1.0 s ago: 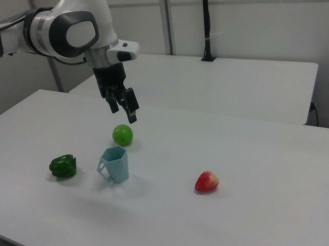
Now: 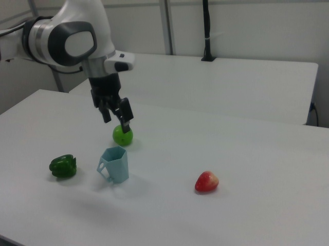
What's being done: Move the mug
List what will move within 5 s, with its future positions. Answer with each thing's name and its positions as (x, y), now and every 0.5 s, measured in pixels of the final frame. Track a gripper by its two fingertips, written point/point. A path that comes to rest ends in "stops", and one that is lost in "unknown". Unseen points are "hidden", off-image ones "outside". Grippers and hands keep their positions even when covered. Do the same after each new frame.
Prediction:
light blue mug: (114, 165) (114, 165) (114, 165) (114, 165) (114, 165) (115, 158) (117, 148) (117, 138) (95, 124) (89, 131) (87, 138)
gripper: (128, 132)/(110, 123) (108, 159)/(90, 151) (108, 171)/(92, 162) (108, 175)/(94, 166) (111, 178)/(100, 170) (109, 178)/(104, 174) (109, 176)/(105, 173) (110, 152)/(105, 149) (87, 135)/(83, 133) (80, 151)/(76, 150) (85, 151)/(74, 147)

